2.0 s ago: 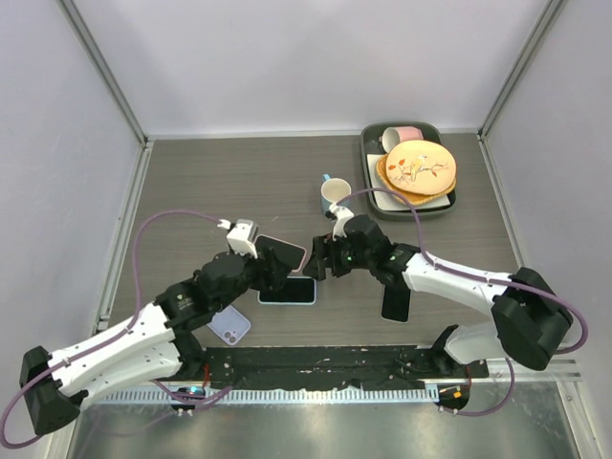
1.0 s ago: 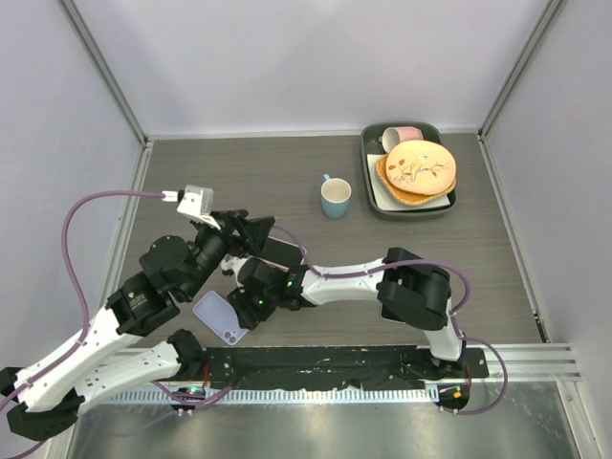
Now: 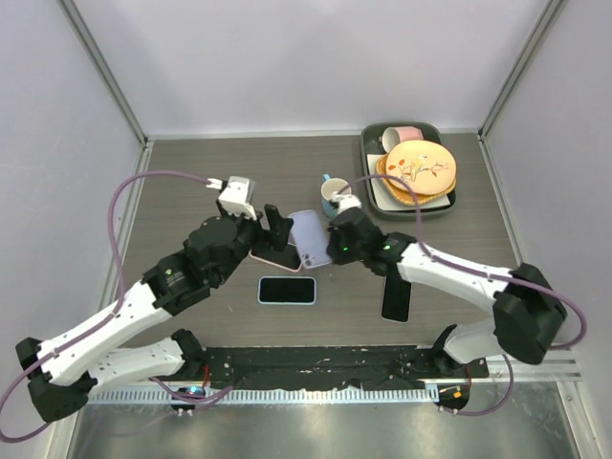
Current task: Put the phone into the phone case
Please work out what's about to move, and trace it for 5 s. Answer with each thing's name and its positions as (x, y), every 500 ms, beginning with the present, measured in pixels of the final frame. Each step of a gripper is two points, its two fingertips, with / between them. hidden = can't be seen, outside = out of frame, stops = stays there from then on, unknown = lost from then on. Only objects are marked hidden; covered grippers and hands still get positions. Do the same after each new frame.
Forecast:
lavender phone case: (311, 238) (355, 257) (354, 261) (339, 260) (324, 259) (327, 261) (332, 263) (337, 268) (338, 269) (344, 266) (341, 264)
phone with light blue case: (287, 291) (287, 291) (282, 290) (271, 290) (266, 290) stops
robot's left gripper: (263, 213)/(293, 219) (322, 250)/(333, 254) (333, 284)/(334, 285) (290, 291)/(291, 291) (283, 267)/(301, 270) (306, 260)/(322, 264) (315, 264)/(316, 264) (317, 259)/(328, 271) (304, 267)/(322, 273) (318, 274)/(322, 274) (311, 257)/(311, 257)
robot's right gripper: (328, 252)/(328, 252) (373, 276)/(373, 276) (375, 276)/(375, 276) (361, 277)/(362, 277) (318, 273)/(334, 278) (348, 245)/(369, 251) (359, 252)/(382, 257) (363, 249)/(386, 253) stops

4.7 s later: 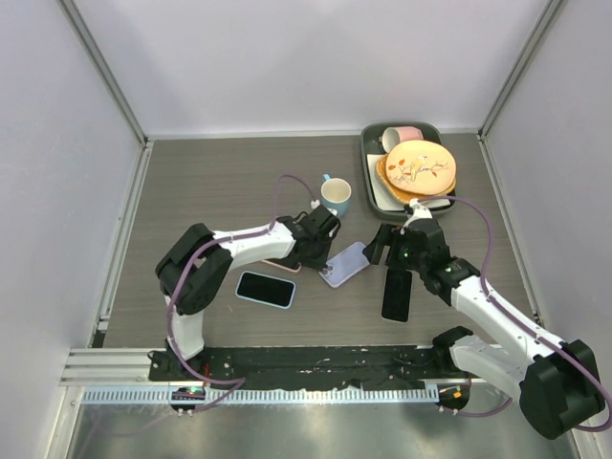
black phone: (397, 295) (397, 295) (397, 295) (395, 294) (380, 302) (356, 316) (353, 318) (350, 319) (345, 318) (342, 307) (330, 277)
robot's left gripper: (319, 267)/(320, 267) (311, 259)/(312, 260) (303, 245)/(318, 262) (307, 221)/(326, 230) (310, 222)/(328, 230) (309, 230)/(326, 235) (308, 269)/(322, 269) (315, 305)/(331, 305) (322, 302)/(333, 300) (336, 311)/(339, 311) (336, 296)/(338, 296)
robot's right gripper: (365, 250)/(388, 254) (368, 249)/(391, 253) (383, 250)/(410, 258) (390, 265)/(415, 277) (366, 271)/(390, 278) (327, 302)/(348, 298) (349, 273)/(374, 275) (368, 318)/(389, 324) (363, 331)/(371, 335) (357, 315)/(365, 318) (343, 285)/(364, 289)

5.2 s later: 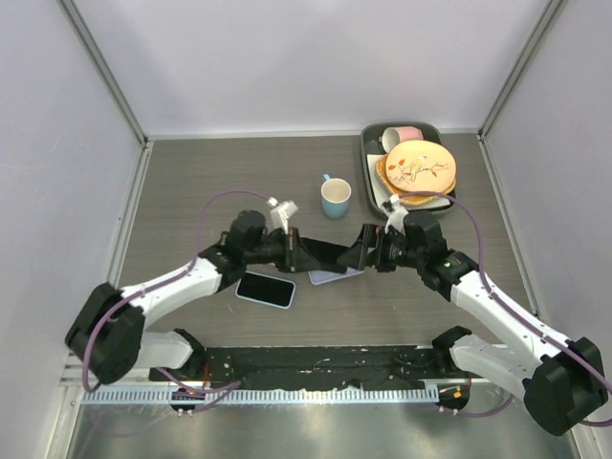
lavender phone case: (336, 267) (336, 267) (336, 267) (336, 267) (336, 267) (338, 266) (339, 267) (337, 276) (337, 281) stops
black phone: (319, 255) (301, 239) (304, 238) (313, 237) (358, 229) (363, 230) (367, 232) (365, 234) (358, 238) (350, 244) (337, 252)
robot's left gripper: (319, 265)/(320, 265) (299, 250)/(300, 251) (302, 248)/(303, 248) (294, 248)/(303, 249) (279, 255)/(301, 255) (297, 271)/(311, 273) (311, 267)/(317, 268) (311, 271)/(311, 271) (299, 279)/(320, 280) (288, 271)/(313, 271) (275, 247)/(290, 240)
robot's right gripper: (339, 260)/(360, 261) (333, 237)/(341, 236) (321, 239)/(322, 238) (326, 238)/(327, 238) (372, 231)/(373, 232) (379, 233)/(381, 234) (379, 233)/(381, 234) (377, 235)/(378, 235) (375, 237)/(376, 237) (369, 240)/(371, 241) (345, 255)/(347, 255)

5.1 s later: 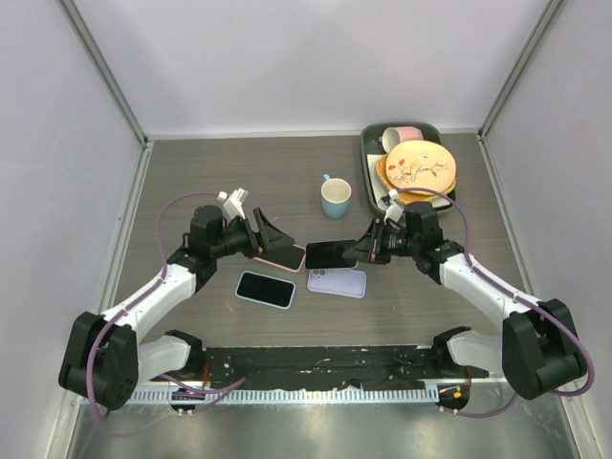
black phone: (332, 254) (336, 277) (338, 276) (339, 276) (336, 276) stops
robot's left gripper: (279, 245)/(293, 239) (283, 245)/(295, 240) (284, 248)/(296, 243) (284, 250)/(296, 244) (286, 251)/(297, 245) (286, 253)/(298, 247) (287, 250)/(299, 244) (290, 241)/(306, 239) (306, 258)/(317, 259) (320, 278)/(322, 278) (321, 278)/(322, 278)
robot's right gripper: (345, 255)/(346, 255) (348, 277)/(349, 278) (353, 274)/(354, 275) (352, 276)/(353, 278) (350, 276)/(351, 277) (347, 276)/(348, 277) (347, 275)/(349, 277) (343, 277)/(354, 281) (342, 279)/(359, 279) (342, 281)/(363, 279) (343, 282)/(367, 279)

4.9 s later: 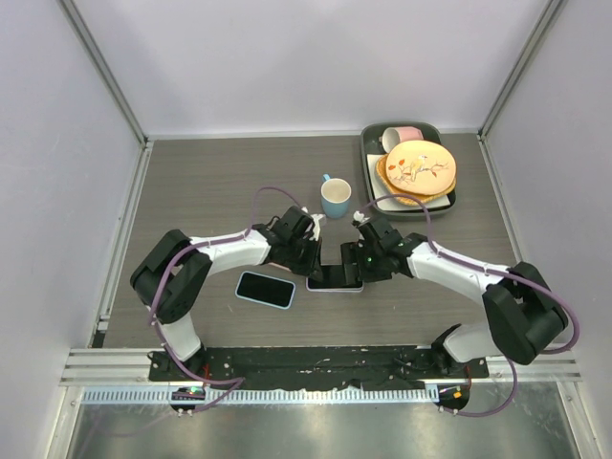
robot's left gripper: (321, 278)/(322, 278) (321, 279)/(322, 279) (321, 279)/(322, 279) (321, 279)/(322, 279) (321, 279)/(322, 279) (319, 278)/(320, 278) (317, 276)/(318, 276) (321, 268)/(321, 268) (320, 262)/(322, 262) (315, 260)/(318, 261) (320, 262)/(323, 263)
robot's right gripper: (343, 282)/(366, 279) (340, 270)/(366, 267) (355, 272)/(374, 278) (355, 284)/(365, 288) (357, 286)/(363, 288) (355, 287)/(360, 289) (349, 287)/(355, 289) (349, 288)/(356, 287) (352, 274)/(355, 274) (353, 258)/(370, 260) (350, 267)/(366, 269)

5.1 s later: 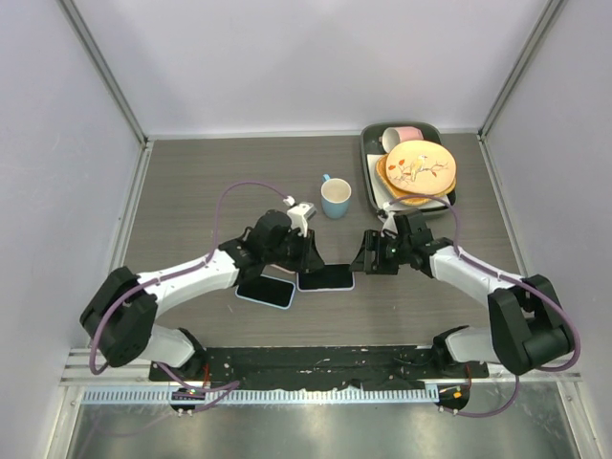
robot's left gripper: (321, 263)/(324, 264) (333, 273)/(337, 274) (331, 277)/(334, 279) (339, 270)/(341, 271) (343, 271)/(345, 271) (343, 270)/(345, 271) (326, 272)/(333, 274) (288, 244)/(317, 252) (281, 237)/(311, 245) (277, 237)/(308, 241) (226, 244)/(254, 233)
robot's right gripper: (351, 268)/(367, 270) (349, 272)/(366, 275) (348, 268)/(356, 269) (347, 269)/(352, 270) (347, 271)/(351, 272) (348, 267)/(352, 267) (347, 268)/(349, 268) (352, 236)/(368, 235) (350, 237)/(380, 235) (346, 243)/(377, 240) (365, 237)/(394, 243)

